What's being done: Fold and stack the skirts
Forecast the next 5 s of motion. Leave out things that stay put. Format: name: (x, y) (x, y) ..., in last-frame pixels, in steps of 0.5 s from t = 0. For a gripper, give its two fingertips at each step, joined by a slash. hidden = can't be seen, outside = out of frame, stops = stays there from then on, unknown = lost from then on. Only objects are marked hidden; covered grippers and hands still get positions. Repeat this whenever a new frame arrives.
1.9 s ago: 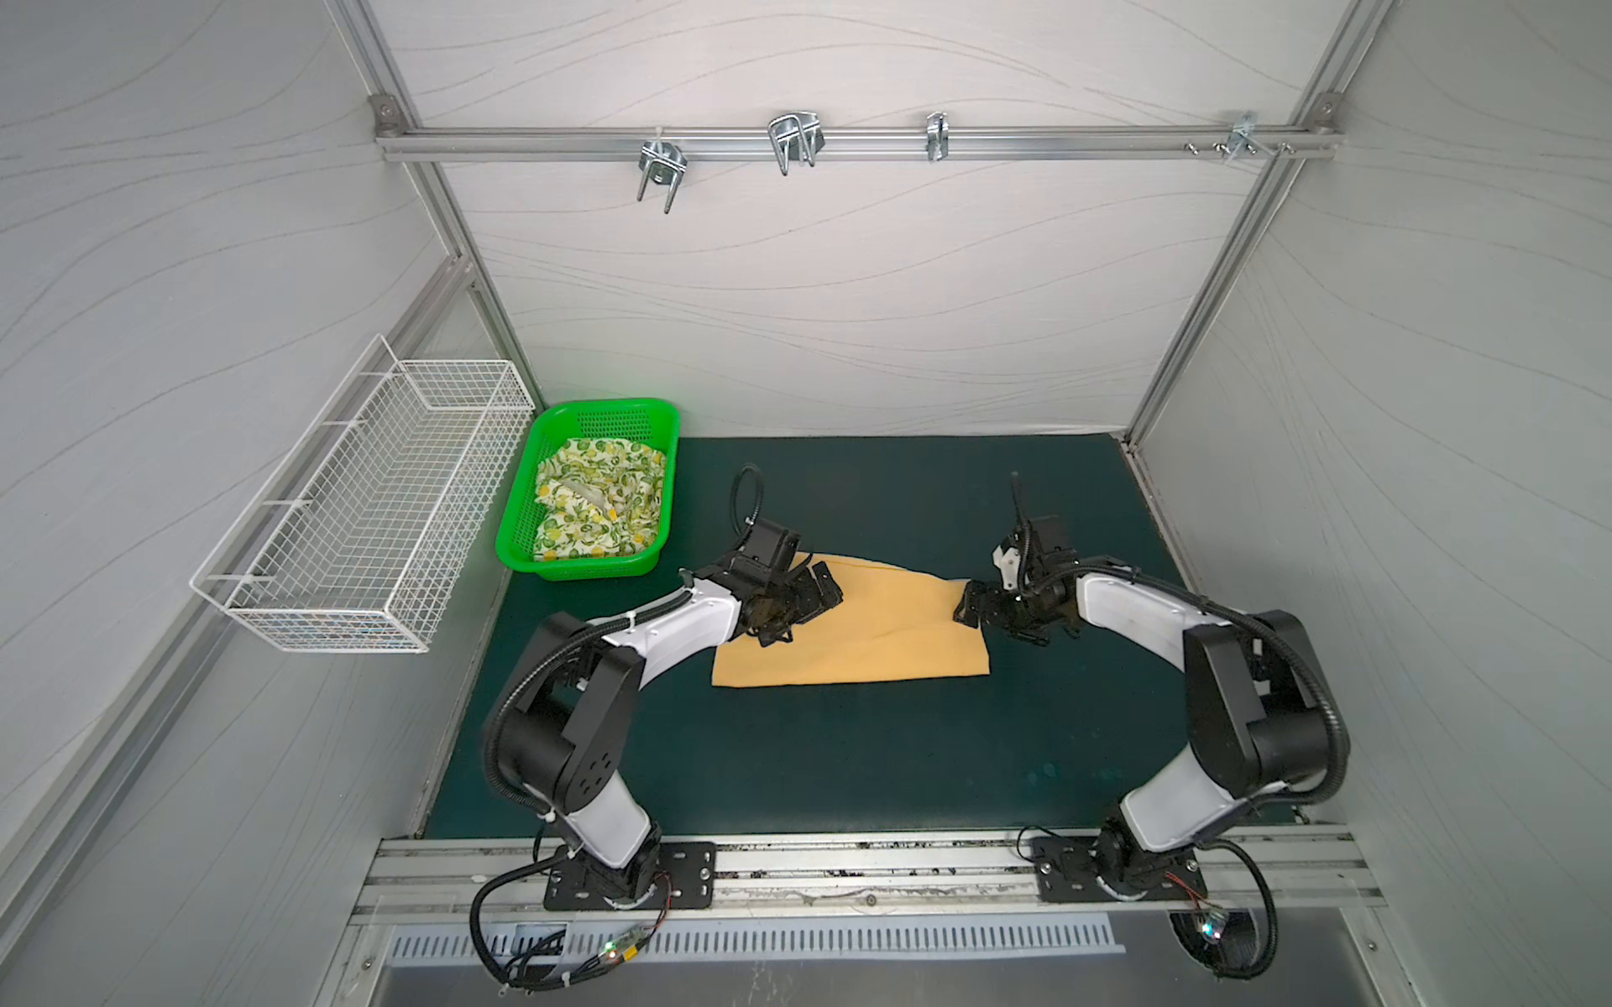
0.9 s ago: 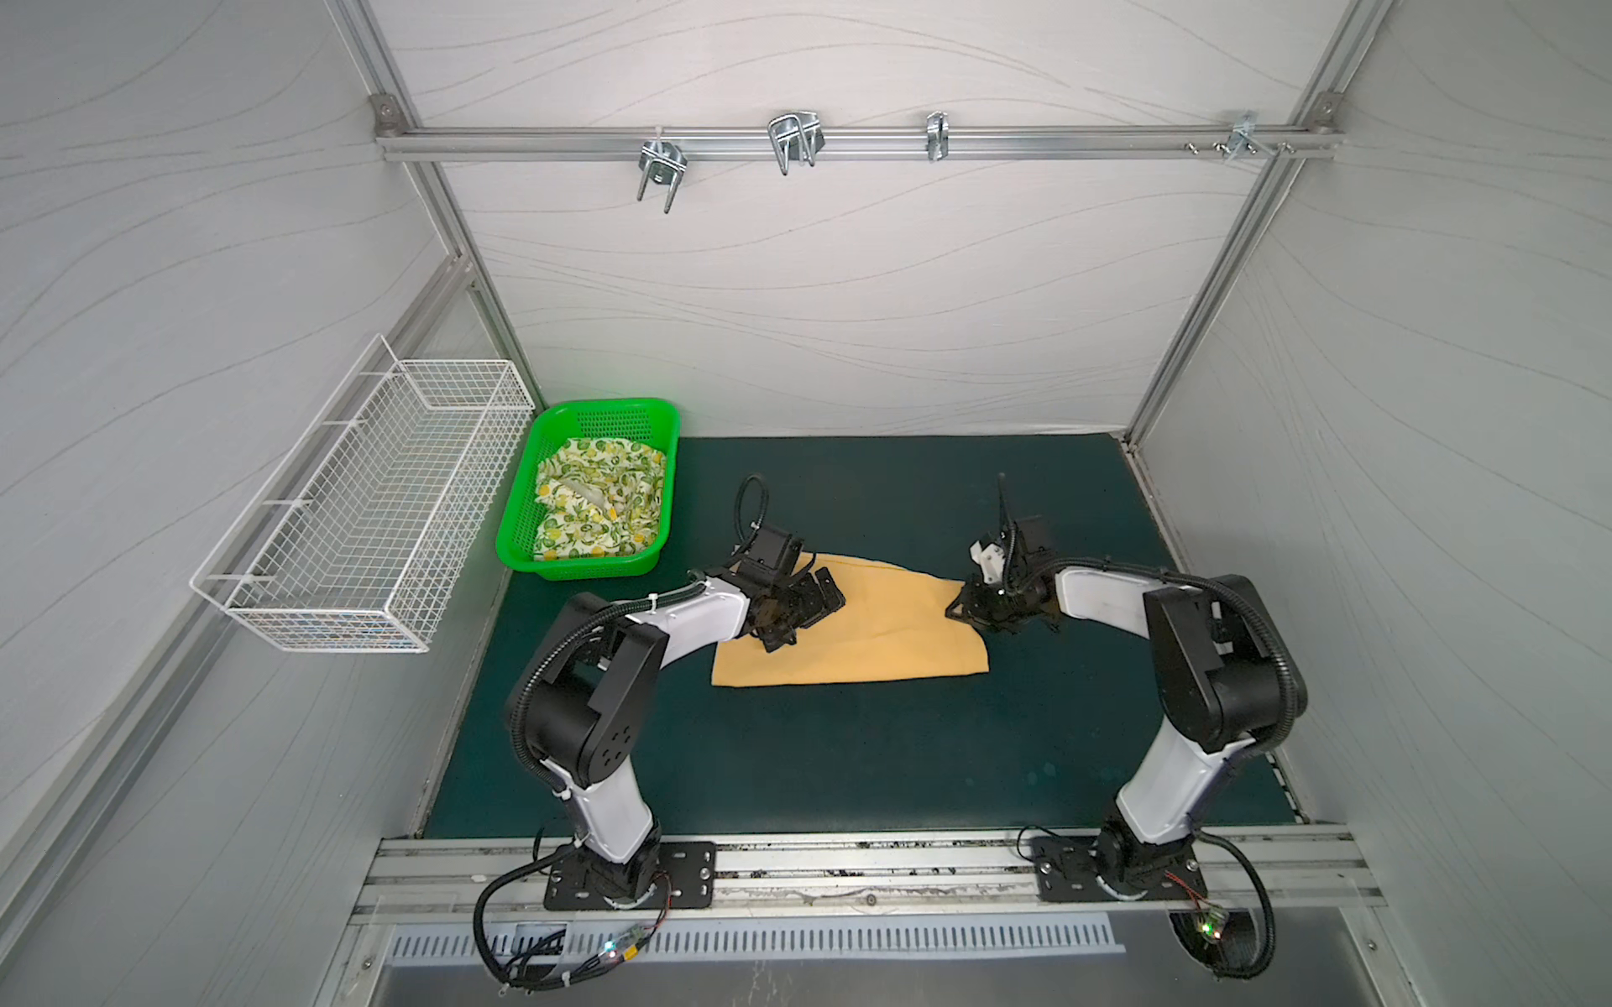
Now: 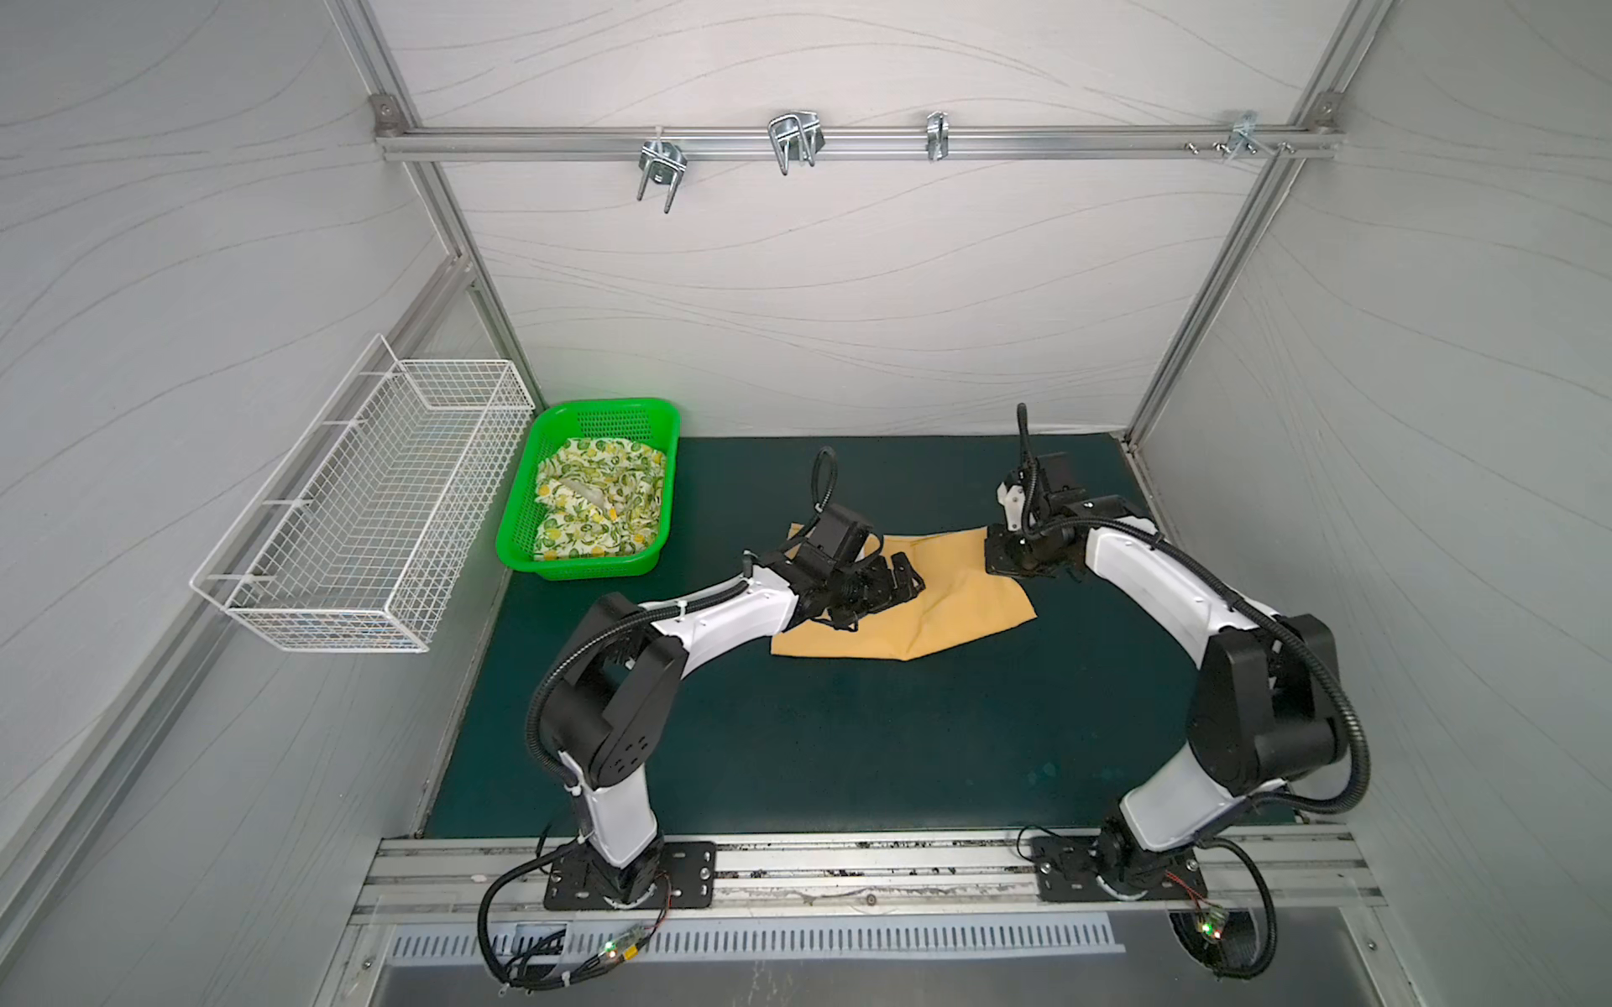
robot's left gripper: (875, 605)/(924, 585) (927, 629)/(970, 606) (942, 620)/(979, 592) (827, 591)/(862, 558) (804, 635)/(843, 604) stops
robot's right gripper: (990, 562)/(993, 562) (992, 554)/(994, 555) (983, 537)/(985, 537) (967, 538)/(969, 537) (951, 538)/(953, 538) (894, 571)/(895, 572) (861, 559)/(864, 562) (846, 561)/(857, 577) (815, 488)/(835, 531) (832, 503)/(866, 535) (841, 548)/(879, 575)

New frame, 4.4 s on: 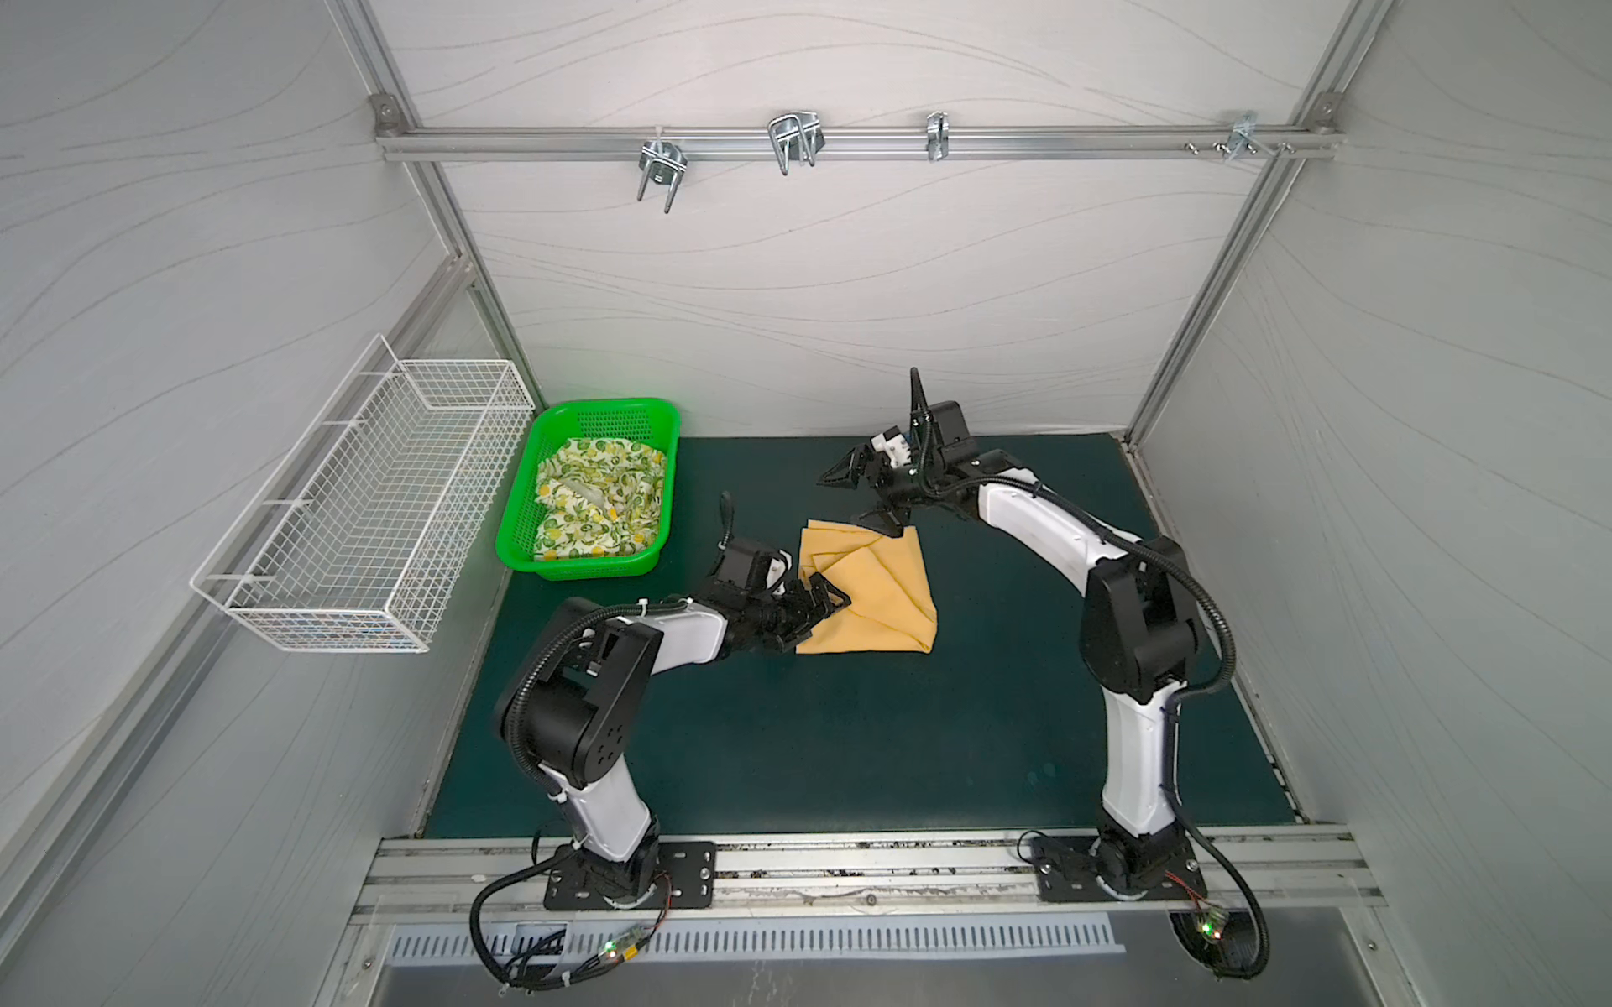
robot's right gripper: (822, 481)/(851, 516) (843, 541)/(881, 569) (845, 548)/(882, 577) (843, 544)/(881, 570) (831, 566)/(870, 591) (819, 572)/(855, 598) (826, 583)/(859, 613) (822, 587)/(852, 617) (848, 533)/(879, 560) (869, 560)/(898, 590) (881, 568)/(906, 600)

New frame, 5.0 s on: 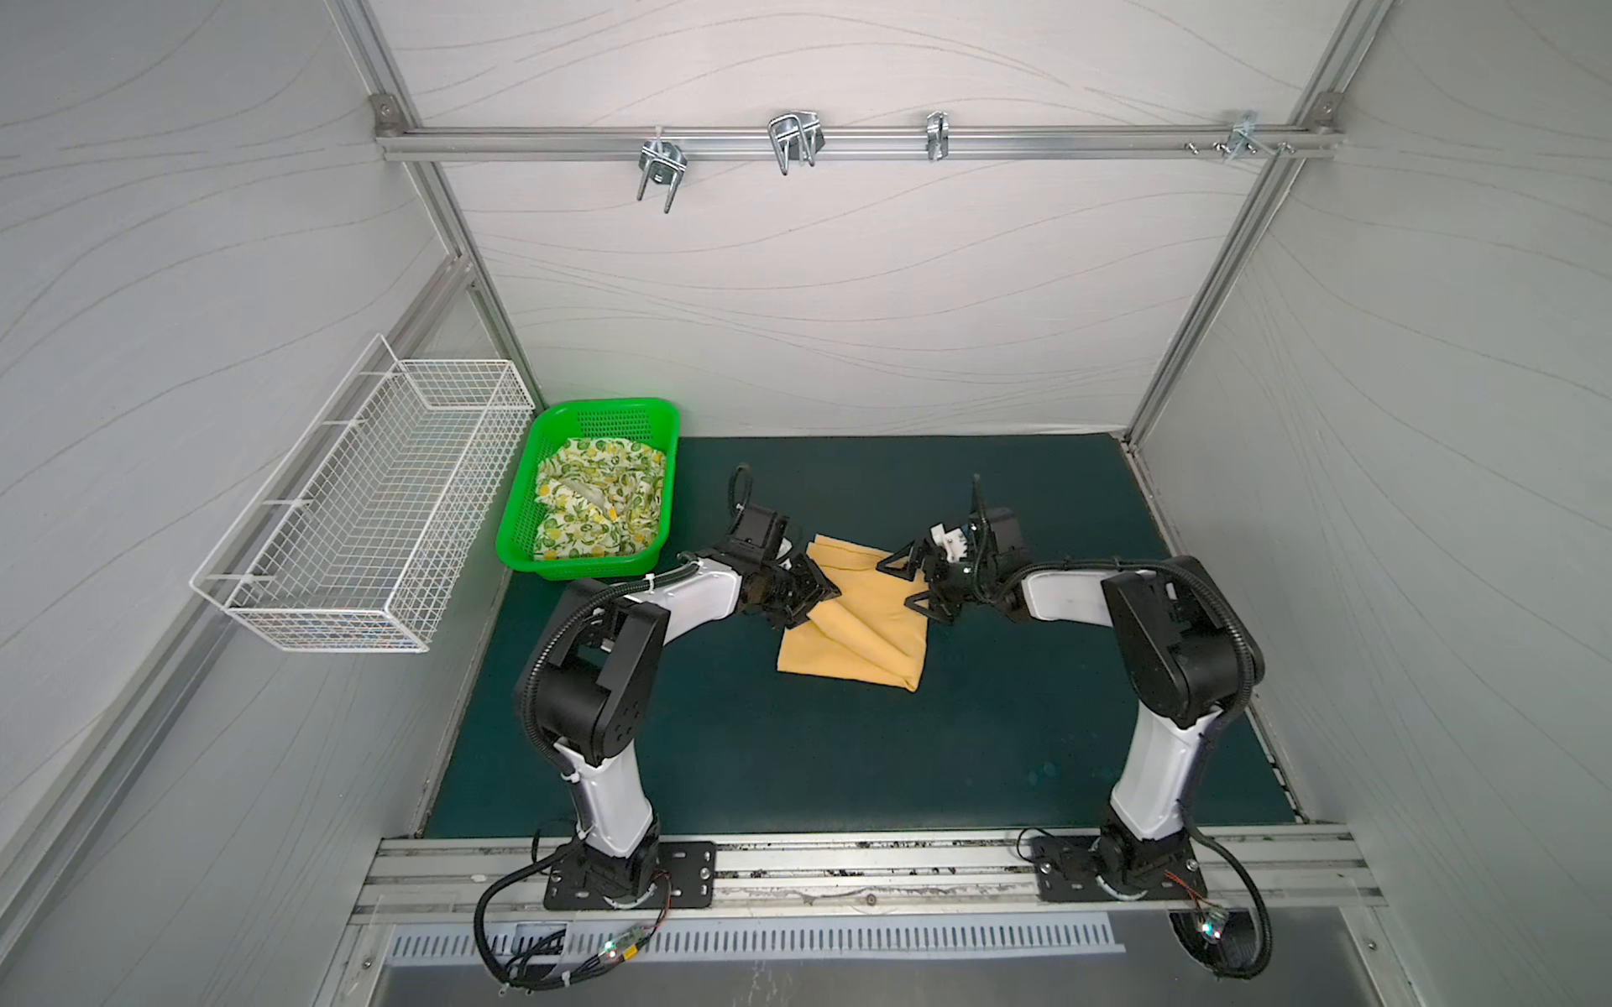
robot's left gripper: (823, 609)/(841, 592) (831, 592)/(831, 592) (834, 610)/(834, 610) (833, 607)/(833, 607) (832, 609)/(832, 609) (825, 609)/(833, 607) (787, 596)/(834, 582) (823, 603)/(869, 585) (824, 643)/(867, 620) (810, 589)/(851, 567) (812, 569)/(855, 548)
robot's right gripper: (881, 568)/(906, 600) (882, 569)/(909, 602) (884, 569)/(911, 603) (855, 563)/(884, 594) (818, 600)/(849, 629) (811, 608)/(838, 638) (818, 553)/(840, 583) (886, 532)/(911, 565) (893, 560)/(920, 591) (888, 590)/(914, 619) (858, 613)/(888, 639)

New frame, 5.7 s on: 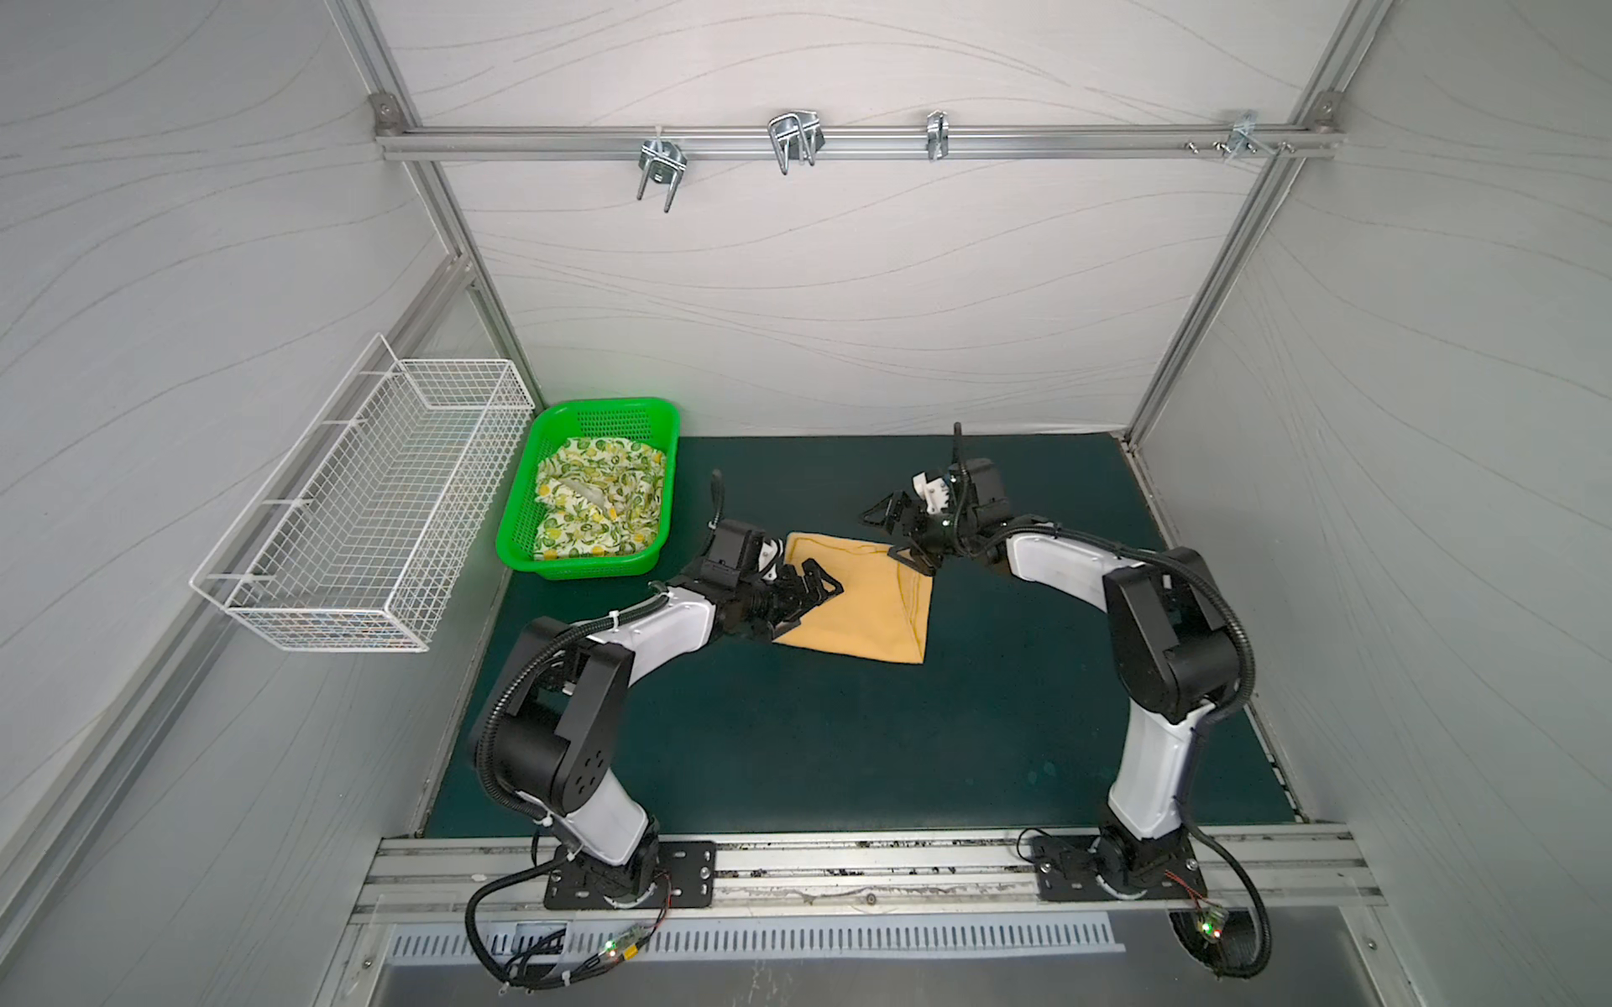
plain yellow skirt: (854, 599) (854, 599) (851, 599) (849, 599) (847, 598) (844, 597) (861, 582) (917, 553) (992, 527) (1024, 512) (1027, 511)
robot's left gripper: (801, 616)/(840, 588) (799, 633)/(835, 606) (798, 611)/(836, 583) (744, 580)/(798, 559) (720, 606)/(778, 588) (719, 611)/(777, 594) (723, 608)/(780, 591) (734, 602)/(788, 585) (740, 600)/(792, 582) (749, 612)/(800, 593) (744, 594)/(796, 573)
robot's right gripper: (860, 519)/(889, 549) (854, 540)/(883, 570) (870, 522)/(905, 546) (901, 593)/(953, 597) (882, 618)/(932, 619) (884, 606)/(900, 607) (897, 596)/(899, 596) (965, 540)/(968, 539) (1041, 515)/(1045, 514) (1070, 501)/(1080, 500) (1034, 475)/(1091, 476)

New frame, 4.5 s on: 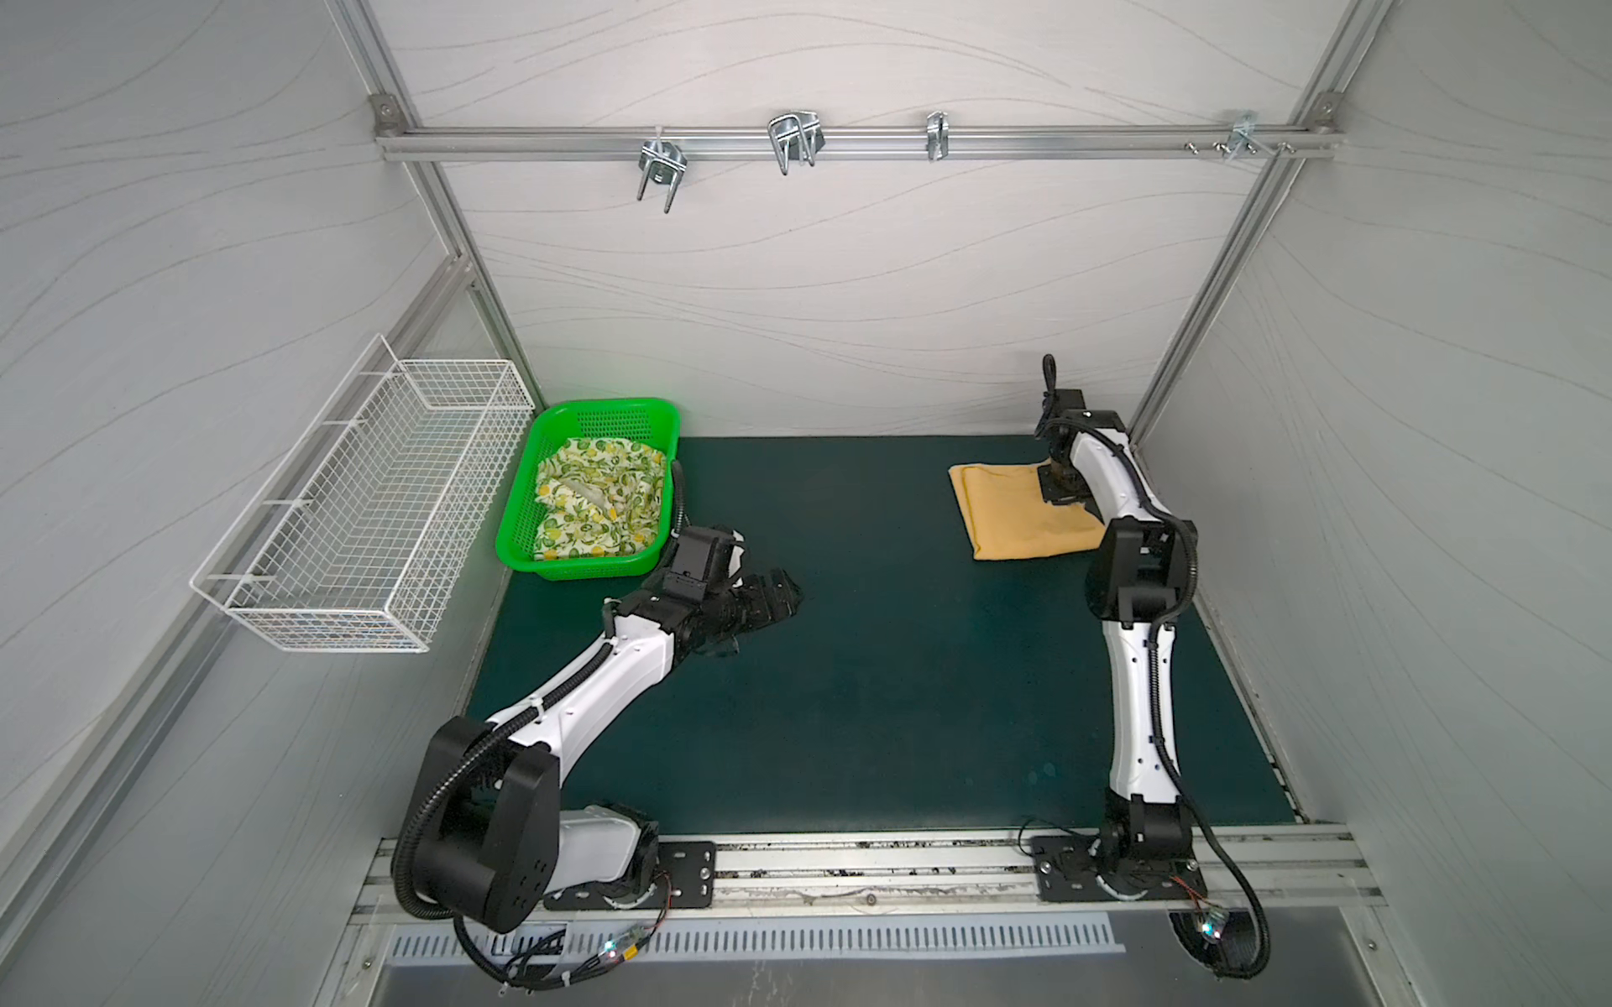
lemon print skirt: (600, 498) (600, 498) (600, 498) (600, 498) (600, 498) (605, 498) (608, 498) (623, 497) (678, 499) (776, 571) (836, 622)
robot's left gripper: (750, 613)/(800, 593) (742, 589)/(794, 568) (685, 530)/(740, 500) (623, 491)/(671, 459) (611, 493)/(655, 464) (614, 511)/(657, 486) (641, 515)/(642, 514) (651, 487)/(651, 487) (703, 434)/(703, 434) (827, 541)/(828, 541) (930, 617)/(931, 617)
robot's right gripper: (1070, 501)/(1081, 499) (1030, 467)/(1088, 470) (922, 486)/(973, 491) (905, 523)/(951, 523) (890, 546)/(934, 545) (883, 550)/(924, 551) (876, 554)/(916, 556) (876, 553)/(916, 553) (885, 547)/(927, 545) (944, 534)/(991, 538) (997, 538)/(1050, 545)

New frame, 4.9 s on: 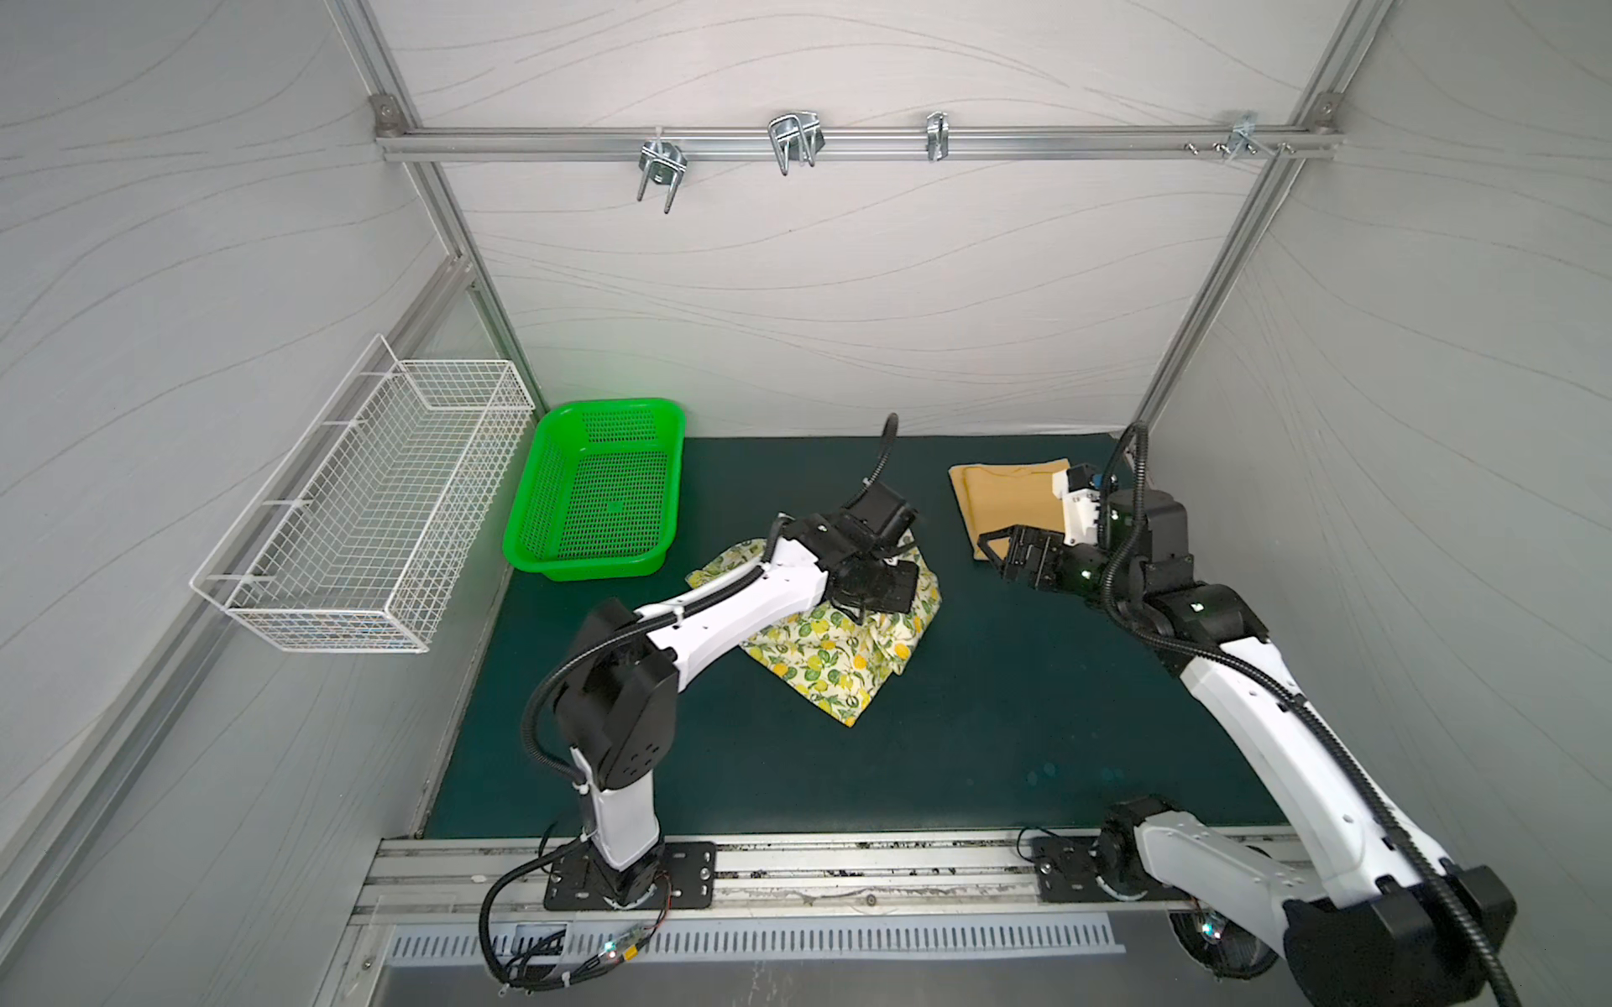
lemon print skirt: (826, 617) (864, 637) stops
robot's left gripper: (902, 595)/(902, 595) (923, 612)/(981, 622) (734, 594)/(788, 569) (709, 622)/(748, 593) (719, 593)/(752, 571) (728, 597)/(744, 587) (736, 591)/(736, 591) (735, 566)/(735, 566) stops
robot's right gripper: (984, 538)/(1035, 545) (1004, 551)/(1061, 556) (896, 653)/(949, 621) (848, 725)/(893, 677) (840, 736)/(885, 687) (842, 740)/(888, 692) (839, 752)/(883, 702) (833, 766)/(869, 722) (814, 775)/(843, 734) (809, 766)/(827, 743) (819, 747)/(820, 746)

